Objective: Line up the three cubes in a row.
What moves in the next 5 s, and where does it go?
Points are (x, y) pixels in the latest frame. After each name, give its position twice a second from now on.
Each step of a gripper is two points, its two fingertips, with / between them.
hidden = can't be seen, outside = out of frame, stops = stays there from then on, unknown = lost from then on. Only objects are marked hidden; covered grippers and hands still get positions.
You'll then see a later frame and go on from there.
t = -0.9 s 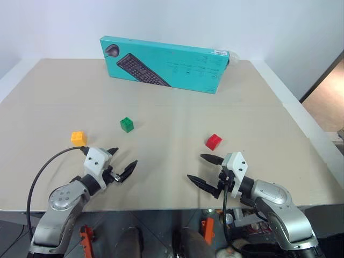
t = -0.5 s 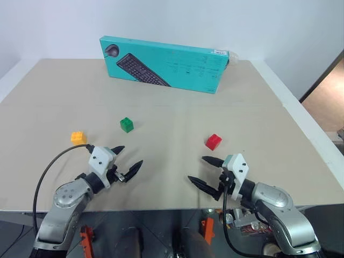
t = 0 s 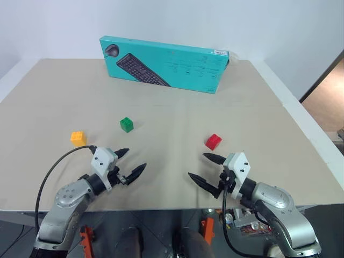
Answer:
red cube: (213, 142) (213, 142) (214, 141) (211, 136) (189, 143) (181, 151) (180, 154) stops
left gripper: (130, 149)/(147, 163) (145, 154)/(156, 174) (147, 155)/(158, 178) (147, 153)/(158, 174) (144, 153)/(157, 173) (141, 156)/(154, 175) (141, 154)/(154, 173) (130, 141)/(146, 157) (116, 125)/(136, 136) (115, 118)/(133, 128) (119, 119)/(132, 126)
right gripper: (203, 154)/(188, 173) (221, 127)/(203, 139) (217, 134)/(204, 141) (213, 129)/(203, 137) (189, 135)/(184, 146) (179, 142)/(176, 154) (178, 145)/(175, 157) (179, 136)/(173, 153) (179, 124)/(172, 146) (184, 119)/(173, 141) (189, 118)/(176, 139)

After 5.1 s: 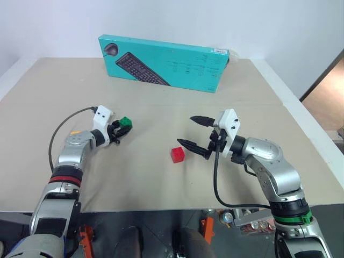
green cube: (126, 124) (139, 133) (154, 155) (152, 157) stops
yellow cube: (78, 139) (78, 139) (78, 139) (78, 139) (78, 139) (78, 139) (78, 139) (77, 138) (113, 142) (126, 155) (122, 161)
left gripper: (120, 120)/(132, 126) (137, 129)/(146, 137) (153, 149)/(159, 161) (151, 152)/(157, 163) (143, 140)/(149, 159) (89, 121)/(109, 126) (69, 128)/(93, 128) (69, 135)/(86, 136) (108, 139)/(120, 146) (123, 152)/(132, 162) (120, 155)/(127, 168)
right gripper: (190, 118)/(177, 139) (192, 119)/(180, 141) (188, 132)/(181, 158) (188, 135)/(182, 161) (187, 135)/(181, 161) (187, 132)/(182, 158) (186, 134)/(182, 160) (186, 135)/(182, 161) (187, 136)/(183, 162) (189, 138)/(185, 164) (190, 139)/(187, 166)

